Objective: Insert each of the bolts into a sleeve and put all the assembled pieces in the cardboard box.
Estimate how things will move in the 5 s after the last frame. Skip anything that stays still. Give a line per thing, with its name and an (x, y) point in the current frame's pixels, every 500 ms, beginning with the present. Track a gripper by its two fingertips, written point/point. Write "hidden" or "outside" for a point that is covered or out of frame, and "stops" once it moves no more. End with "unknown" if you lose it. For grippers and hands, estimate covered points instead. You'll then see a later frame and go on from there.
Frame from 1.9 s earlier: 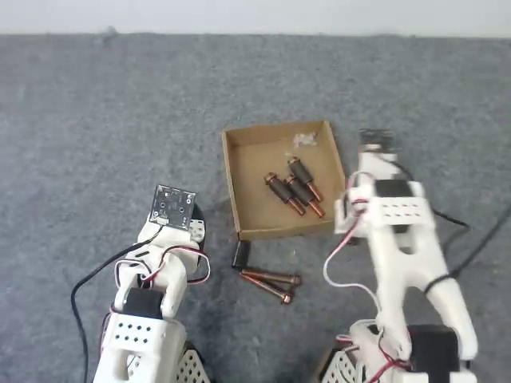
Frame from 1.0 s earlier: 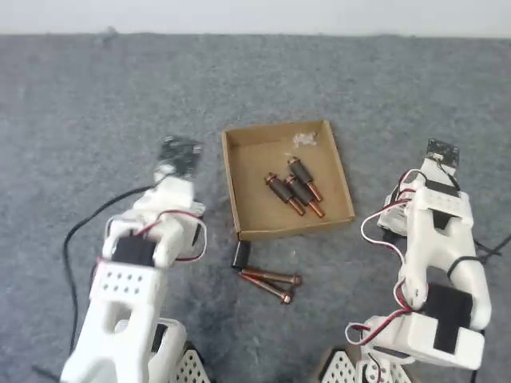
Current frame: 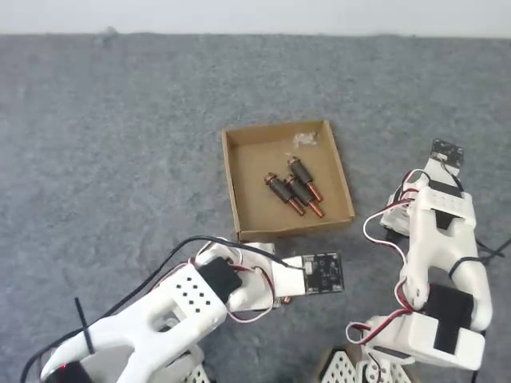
black sleeve: (394, 234) (394, 234) (394, 234) (394, 234) (394, 234) (394, 234) hidden hidden hidden (345, 124) (304, 96)
left gripper: (259, 263)/(260, 289) (263, 265)/(263, 288) (267, 266)/(266, 286) (271, 271)/(269, 280) (275, 257)/(278, 266) (242, 204)/(251, 209) (204, 194)/(213, 196) (165, 184)/(175, 183) (142, 179)/(153, 176) stops
right gripper: (389, 228)/(403, 233) (389, 228)/(403, 233) (389, 228)/(403, 233) (389, 228)/(403, 233) (389, 228)/(403, 233) (389, 228)/(403, 233) (393, 217)/(408, 221) (397, 206)/(412, 210) (383, 177)/(397, 179) (337, 126)/(353, 123) (296, 98)/(312, 94)

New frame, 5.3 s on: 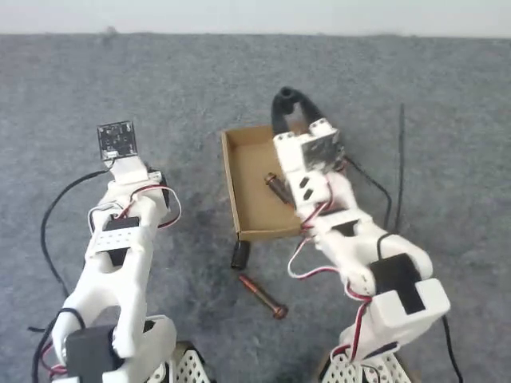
copper bolt: hidden hidden hidden hidden (152, 158) (190, 134) (208, 145) (221, 156) (230, 167) (235, 173) (238, 177)
black sleeve: (286, 98) (272, 138) (258, 177) (247, 209) stops
left gripper: (143, 179)/(153, 176) (142, 178)/(153, 175) (142, 176)/(152, 174) (142, 172)/(153, 169) (147, 152)/(158, 150) (184, 129)/(196, 129) (202, 141)/(214, 142) (214, 151)/(227, 154) (223, 162)/(236, 165) (228, 168)/(241, 171) (231, 172)/(244, 175)
right gripper: (278, 100)/(295, 94) (264, 140)/(280, 133) (249, 180)/(266, 171) (238, 213)/(254, 202) (238, 215)/(255, 204) stops

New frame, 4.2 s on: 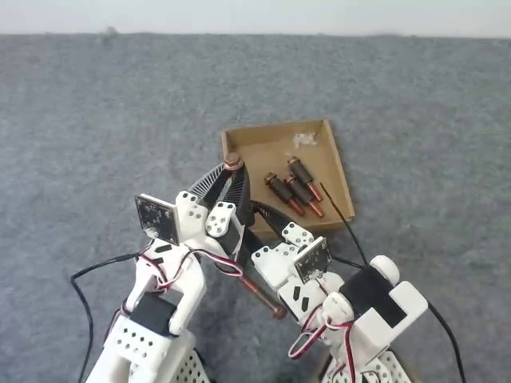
copper bolt: (233, 171) (236, 174) (239, 178) (242, 184) (245, 197) (249, 208) (259, 210) (259, 210) (265, 205) (274, 198) (280, 193)
black sleeve: (247, 212) (247, 213) (248, 213) (249, 213) (250, 212) (250, 212) (259, 213) (259, 213) (264, 208) (273, 201) (279, 196)
left gripper: (227, 166)/(240, 169) (229, 170)/(242, 173) (232, 173)/(245, 177) (235, 179)/(248, 182) (237, 193)/(251, 195) (241, 202)/(255, 204) (245, 198)/(279, 212) (224, 188)/(249, 195) (201, 189)/(218, 191) (177, 197)/(187, 197) (163, 204)/(168, 203)
right gripper: (239, 215)/(255, 206) (239, 216)/(255, 206) (239, 217)/(256, 207) (240, 217)/(257, 207) (242, 216)/(258, 206) (242, 215)/(259, 206) (252, 212)/(270, 201) (252, 212)/(270, 201) (258, 208)/(275, 198) (266, 201)/(283, 192) (272, 197)/(288, 189)

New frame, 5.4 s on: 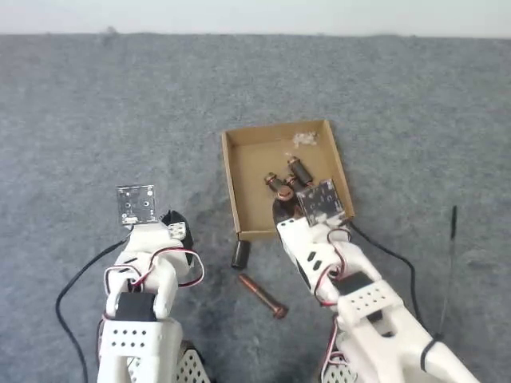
copper bolt: (284, 204) (298, 159) (303, 159) (309, 163) (313, 174) (315, 173) hidden hidden hidden (315, 172) (315, 172)
black sleeve: (283, 207) (297, 160) hidden hidden (310, 168) hidden hidden hidden hidden (311, 166) (311, 166)
left gripper: (167, 212)/(172, 211) (167, 215)/(172, 215) (167, 215)/(172, 215) (166, 215)/(171, 215) (162, 214)/(168, 213) (156, 207)/(163, 206) (151, 207)/(158, 205) (133, 202)/(140, 200) (130, 199)/(137, 197) (127, 197)/(134, 194) (125, 195)/(133, 193)
right gripper: (276, 208)/(292, 201) (288, 159)/(306, 153) (294, 159)/(310, 153) (300, 161)/(315, 155) (303, 169)/(318, 163) (300, 169)/(320, 162) (290, 180)/(311, 173) (255, 219)/(276, 213) (243, 235)/(266, 229) (231, 251)/(255, 245) (230, 257)/(250, 252)

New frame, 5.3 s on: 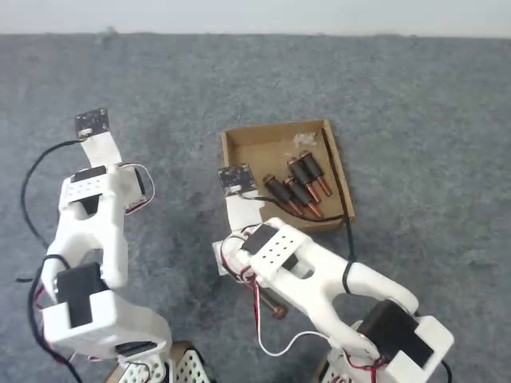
black sleeve: hidden hidden hidden (301, 235) hidden (400, 226) stops
left gripper: (125, 195)/(133, 193) (125, 195)/(133, 193) (125, 195)/(133, 193) (125, 195)/(133, 193) (146, 200)/(155, 200) (189, 226)/(196, 235) (232, 268)/(231, 289) (253, 285)/(246, 309) (261, 288)/(252, 312) (265, 292)/(259, 308) (266, 287)/(265, 297)
right gripper: (232, 256)/(250, 253) (233, 255)/(248, 253) (261, 245)/(276, 243) (288, 234)/(303, 234) (365, 217)/(379, 221) (396, 218)/(409, 226) stops

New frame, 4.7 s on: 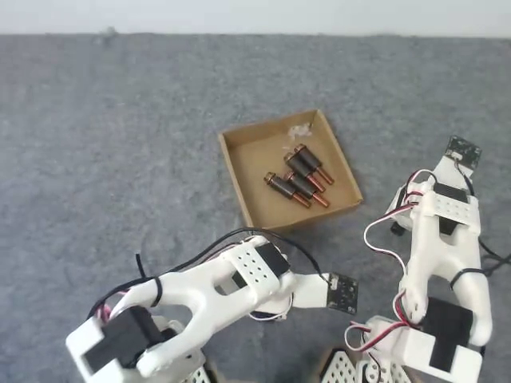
copper bolt: hidden hidden hidden hidden (164, 172) (153, 163) (145, 159) (148, 159) (150, 155) stops
black sleeve: (401, 225) (402, 225) (403, 225) (403, 225) (398, 224) (384, 220) hidden (366, 106) (341, 98) (306, 127) (279, 177)
left gripper: (264, 294)/(262, 304) (268, 282)/(268, 292) (271, 271)/(274, 280) (241, 243)/(248, 250) (187, 193)/(197, 195) (146, 158)/(157, 155) (138, 156)/(148, 151) (141, 156)/(152, 152) (144, 153)/(154, 149) stops
right gripper: (397, 218)/(410, 225) (398, 218)/(411, 225) (399, 218)/(412, 225) (399, 218)/(412, 225) (394, 217)/(407, 223) (379, 214)/(393, 219) (382, 186)/(397, 191) (371, 131)/(386, 134) (333, 98)/(349, 98) (298, 128)/(314, 126) (271, 179)/(287, 171)

